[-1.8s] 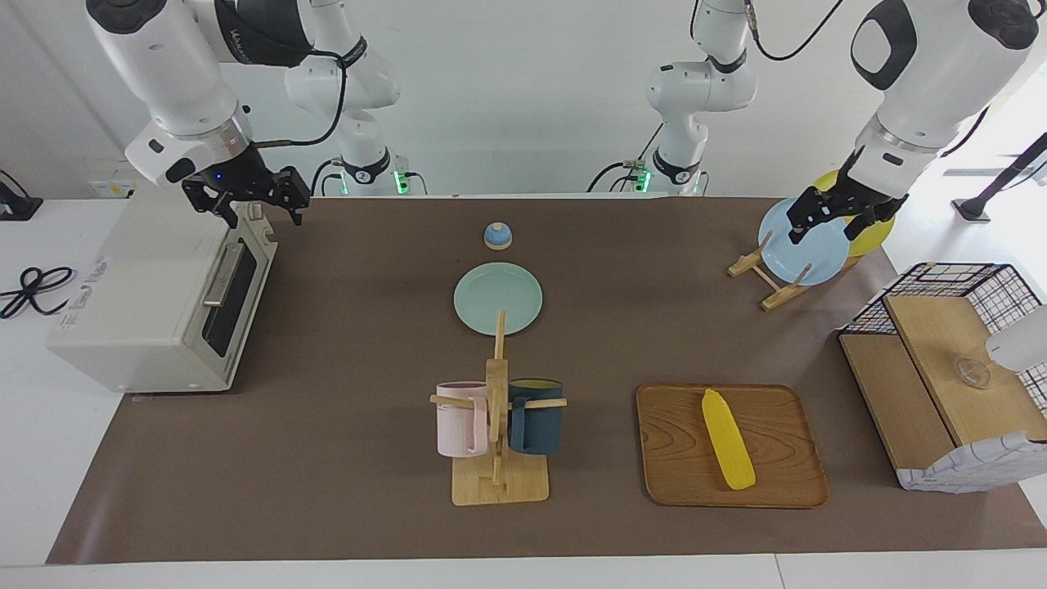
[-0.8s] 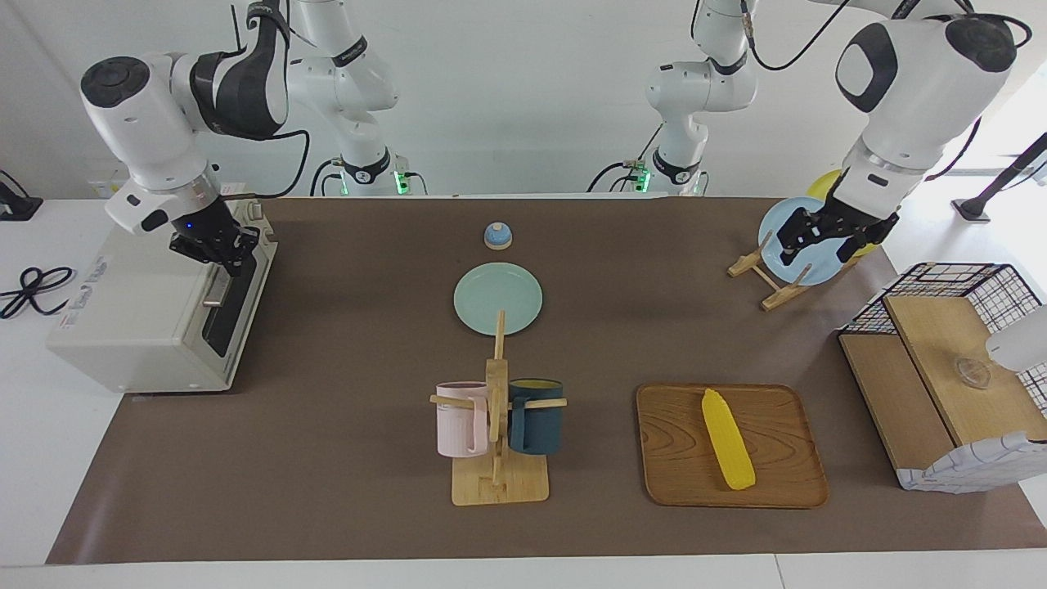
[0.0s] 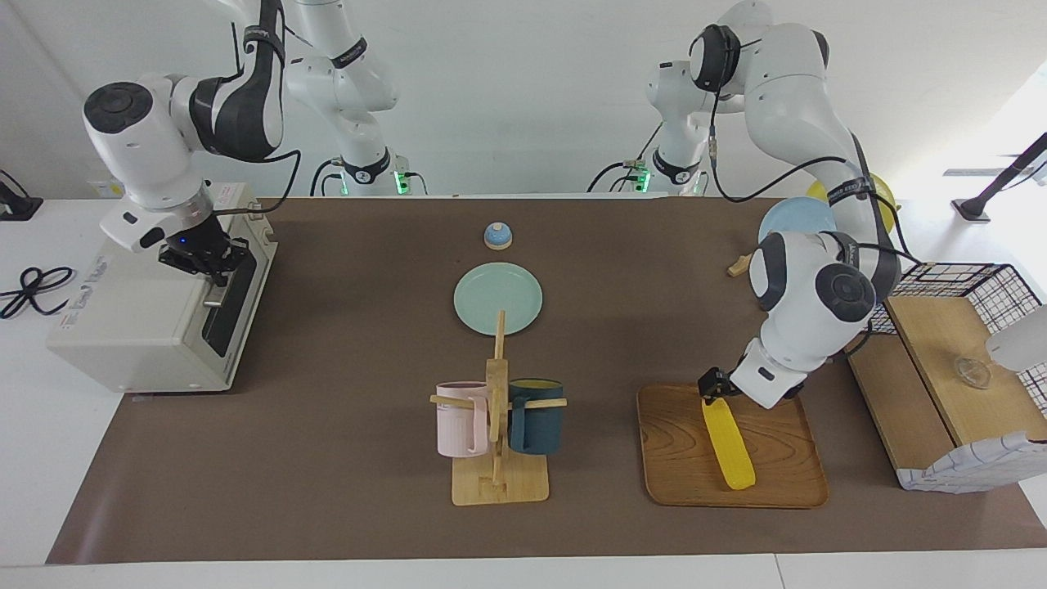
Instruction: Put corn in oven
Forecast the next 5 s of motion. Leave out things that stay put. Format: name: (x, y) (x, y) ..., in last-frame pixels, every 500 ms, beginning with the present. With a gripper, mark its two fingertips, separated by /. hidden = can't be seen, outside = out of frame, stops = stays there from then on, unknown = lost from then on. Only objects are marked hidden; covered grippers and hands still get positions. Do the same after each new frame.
yellow corn cob: (728, 438) (728, 438) (728, 438) (726, 440) (711, 381) (611, 328) (520, 289) (496, 289) stops
oven door with glass window: (232, 299) (238, 300) (255, 304) (278, 315) (285, 320) stops
robot's left gripper: (709, 400)/(758, 400) (710, 426)/(758, 426) (699, 438)/(746, 439) (711, 443)/(735, 443) (698, 395)/(722, 395) (587, 310)/(612, 311) (500, 289)/(522, 291) (483, 295)/(504, 297) (482, 296)/(512, 299) (525, 301)/(568, 302) (667, 302)/(714, 298)
robot's right gripper: (222, 282)/(223, 282) (239, 284)/(240, 284) (281, 297)/(282, 296) (324, 323)/(324, 323) (333, 335)/(333, 334) (352, 334)/(353, 334) (362, 325)/(362, 325) (360, 320)/(376, 317) (342, 319)/(388, 312) (367, 312)/(414, 305) (480, 267)/(526, 264)

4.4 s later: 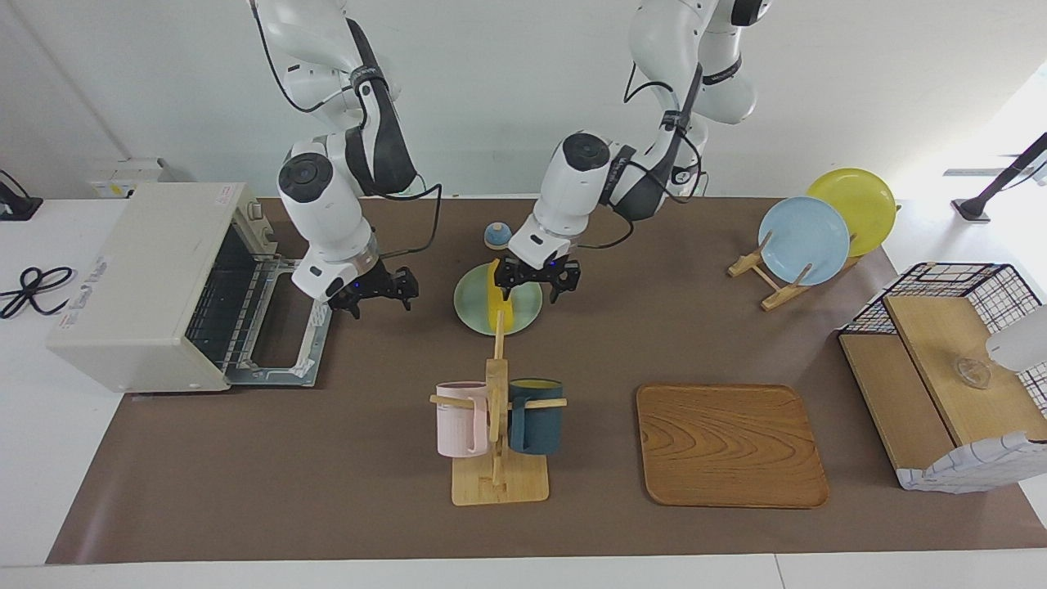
yellow corn cob: (499, 294) (499, 294) (499, 294) (499, 294) (490, 295) (455, 298) (377, 296) (280, 296) (218, 310) (218, 303) (240, 299)
pale green plate: (497, 298) (497, 298) (497, 298) (497, 298) (489, 298) (458, 299) (382, 296) (287, 295) (229, 309) (223, 304) (232, 304)
robot's left gripper: (506, 301)/(549, 303) (637, 304)/(684, 301) (758, 279)/(808, 276) (770, 238)/(821, 235) (776, 254)/(827, 251) stops
robot's right gripper: (359, 315)/(405, 308) (458, 275)/(505, 272) (533, 280)/(572, 279) (535, 298)/(552, 298) (534, 296)/(538, 296) (516, 289)/(517, 289) (424, 292)/(426, 293) (330, 289)/(332, 289) (278, 302)/(279, 302) (259, 296)/(274, 295) (295, 297)/(309, 296)

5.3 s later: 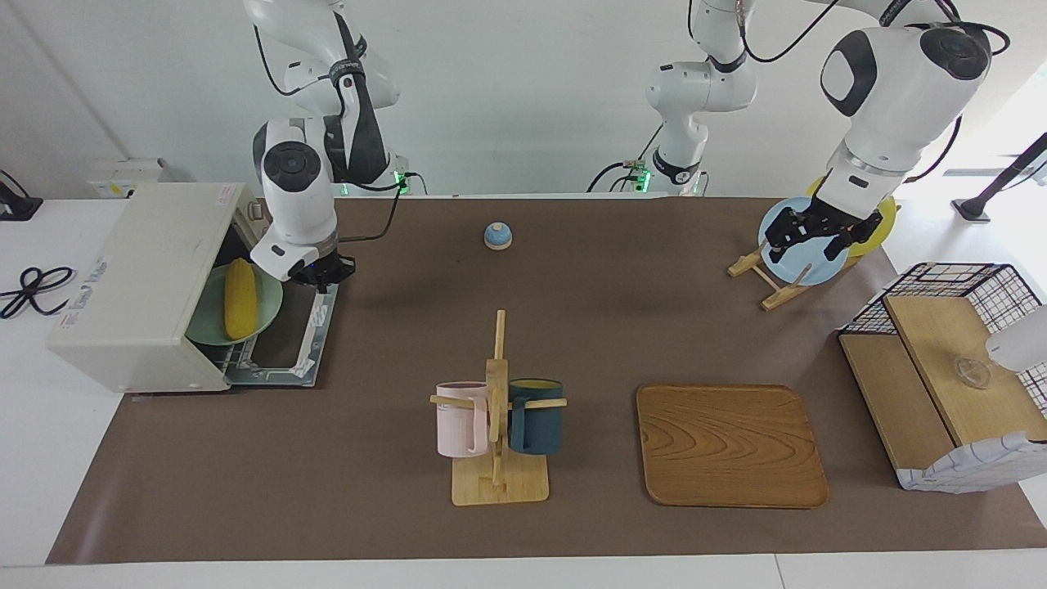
yellow corn cob: (240, 299) (240, 299) (240, 299) (240, 299) (235, 298) (216, 295) hidden hidden hidden hidden hidden
pale green plate: (232, 304) (232, 304) (232, 304) (232, 304) (228, 303) (211, 300) hidden hidden hidden hidden hidden
oven door with glass window: (286, 321) (286, 321) (286, 321) (286, 321) (281, 318) (261, 307) (236, 300) stops
robot's right gripper: (322, 290)/(322, 290) (342, 286)/(342, 286) (348, 296)/(349, 296) (345, 294)/(345, 294) (340, 291)/(340, 291) (303, 275)/(304, 275) (231, 252)/(232, 252) (224, 245)/(224, 245) (259, 229)/(260, 229) (260, 225)/(264, 225) (243, 221)/(293, 216)

